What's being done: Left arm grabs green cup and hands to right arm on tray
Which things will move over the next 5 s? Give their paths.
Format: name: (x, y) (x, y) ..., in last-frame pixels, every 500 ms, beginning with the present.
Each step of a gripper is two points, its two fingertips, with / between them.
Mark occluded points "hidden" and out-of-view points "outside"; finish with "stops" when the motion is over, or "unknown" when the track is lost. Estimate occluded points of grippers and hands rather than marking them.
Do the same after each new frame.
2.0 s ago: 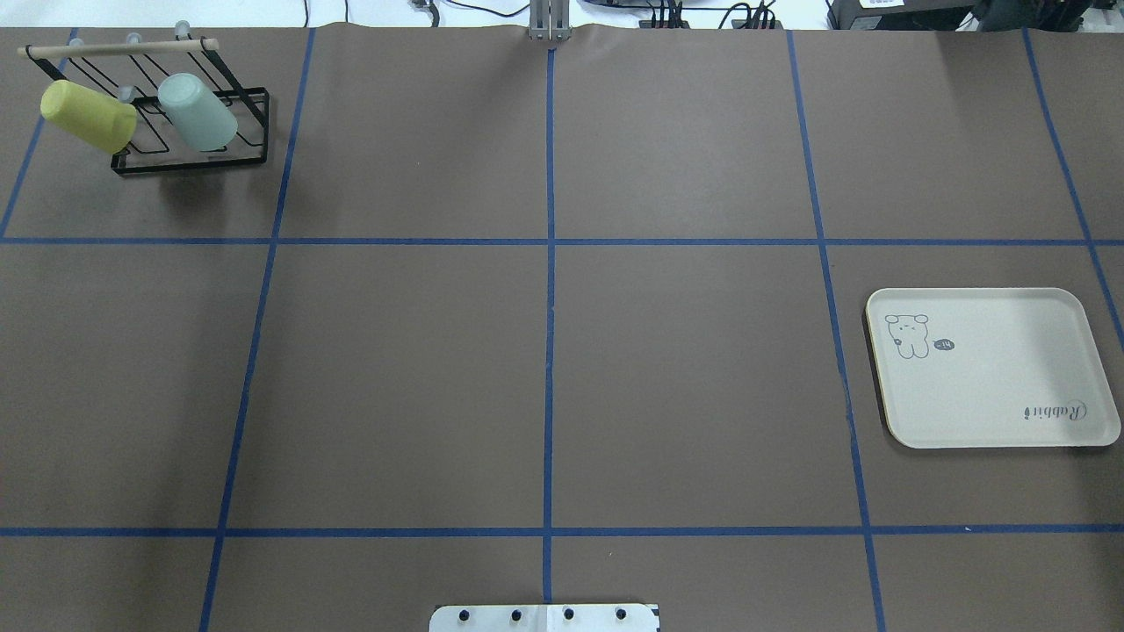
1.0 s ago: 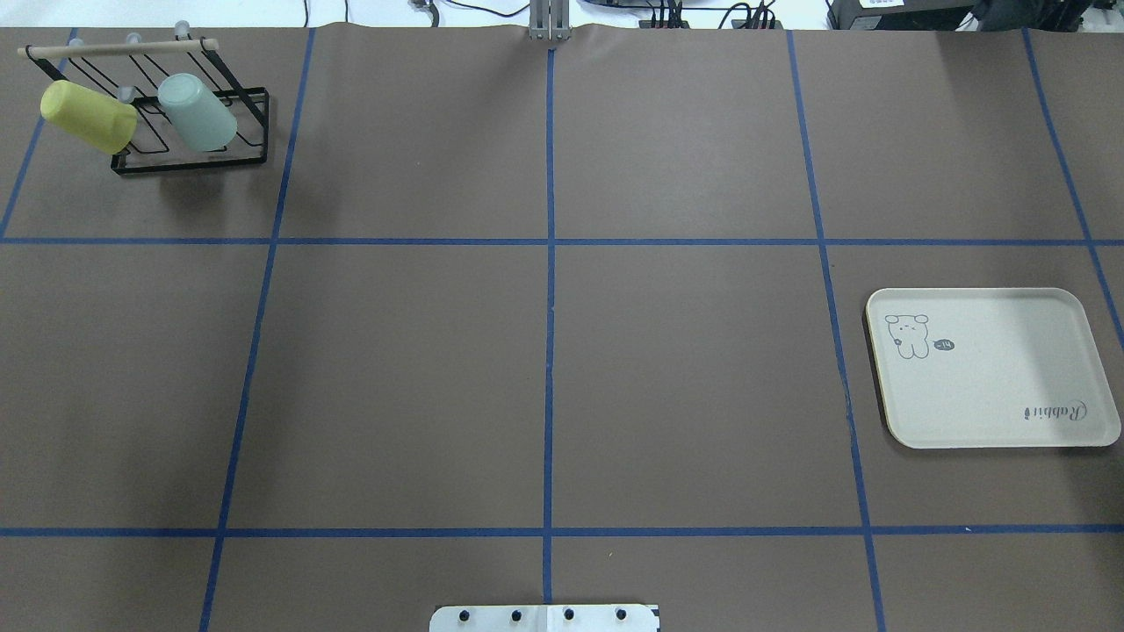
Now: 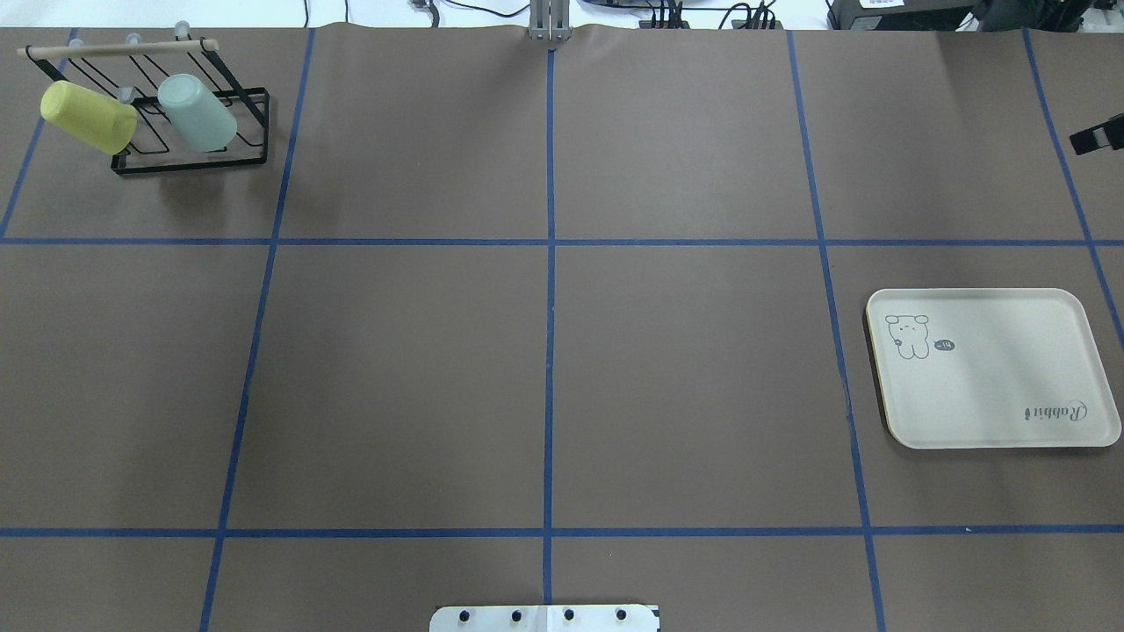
pale green cup: (197, 112) (197, 112) (197, 112) (197, 112) (197, 112) (201, 114) (197, 104) (176, 78) (154, 57) (185, 41) (280, 42)
robot's left gripper: outside (4, 63)/(72, 80) (113, 62)/(178, 76) (141, 73)/(205, 89) (151, 86)/(214, 101) (158, 93)/(215, 108) (158, 83)/(202, 95) (133, 56)/(180, 69) (89, 35)/(142, 46) (132, 26)/(185, 19) (262, 45)/(309, 19)
robot's right gripper: (1075, 144)/outside (947, 138)/(1005, 118) (910, 142)/(968, 122) (900, 144)/(959, 124) (899, 146)/(957, 126) (899, 146)/(957, 126) (898, 144)/(956, 124) (898, 144)/(956, 123) (893, 141)/(951, 120) (839, 114)/(899, 99) (757, 73)/(814, 75)

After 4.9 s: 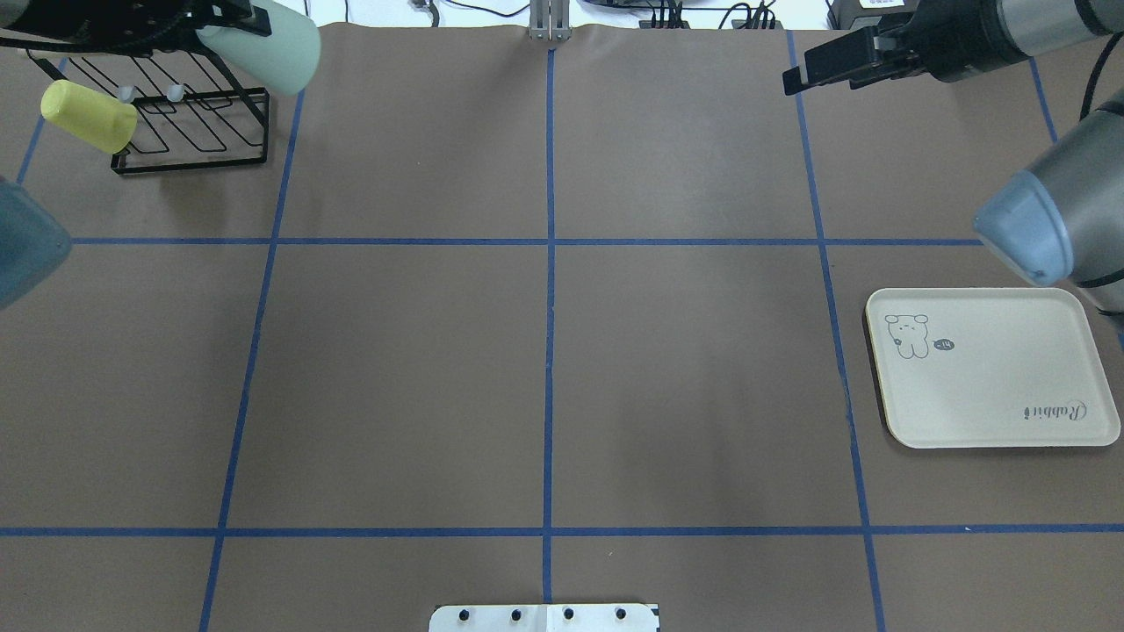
pale green cup: (260, 42) (385, 42) (451, 57) (492, 84) (523, 130) (540, 147) (544, 146) (546, 149) (549, 156) (551, 163) (571, 162)
robot's left gripper: (241, 43)/(289, 20) (345, 54)/(383, 8) (420, 77)/(459, 21) (444, 99)/(487, 41) (462, 146)/(511, 91) (478, 161)/(530, 103) (480, 160)/(533, 102) (481, 159)/(534, 101) (486, 167)/(539, 110) (492, 178)/(545, 123) (482, 187)/(557, 109)
robot's right gripper: (769, 78)/(827, 77) (727, 36)/(771, 56) (674, 31)/(686, 70) (669, 76)/(643, 113) (684, 99)/(639, 133) (678, 123)/(629, 154) (673, 136)/(621, 165) (644, 146)/(600, 171) (617, 139)/(586, 159) (606, 139)/(583, 155) (589, 146)/(588, 147)

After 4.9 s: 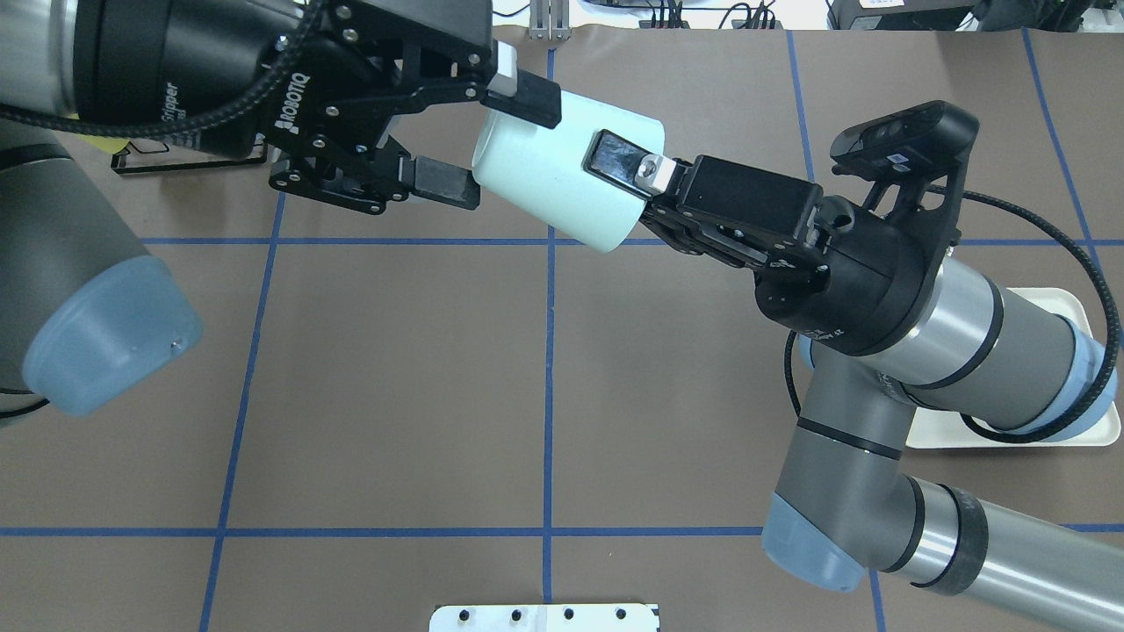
pale green cup: (569, 165) (583, 147) (590, 111) (615, 93) (701, 69) (849, 52) (996, 130) (1067, 188) (1073, 223) (1049, 302) (1023, 352)
robot's left gripper: (486, 186)/(556, 114) (476, 178)/(553, 97) (475, 172)/(551, 93) (478, 161)/(552, 96) (403, 121)/(480, 84) (236, 91)/(314, 89) (34, 129)/(107, 155) outside outside outside outside
robot's right gripper: (590, 145)/(587, 148) (602, 131)/(600, 133) (593, 88)/(593, 89) (605, 71)/(606, 72) (724, 36)/(726, 37) (879, 43)/(881, 44) (994, 127)/(996, 127) (1048, 186)/(1050, 186) (1048, 236)/(1050, 236) (1010, 321)/(1012, 321) (996, 369)/(999, 368)

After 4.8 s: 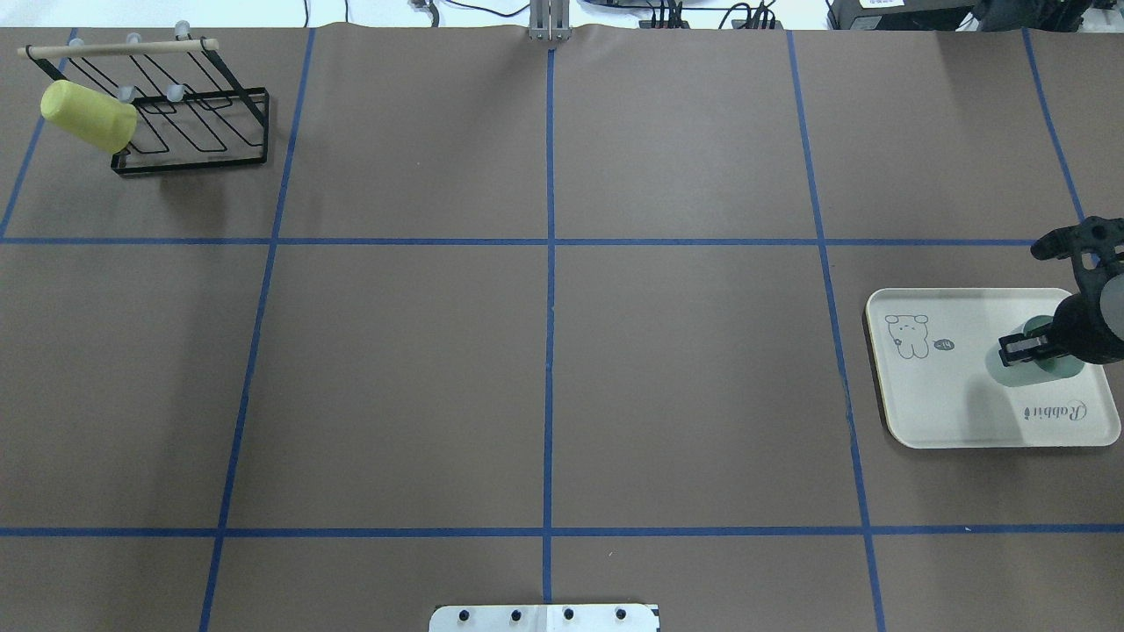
pale green cup: (1033, 353) (1011, 351) (990, 349) (975, 348) stops
robot's right gripper: (1004, 355)/(1006, 355) (973, 363)/(978, 361) (944, 313)/(994, 299) (1045, 254)/(1114, 228) outside outside outside stops

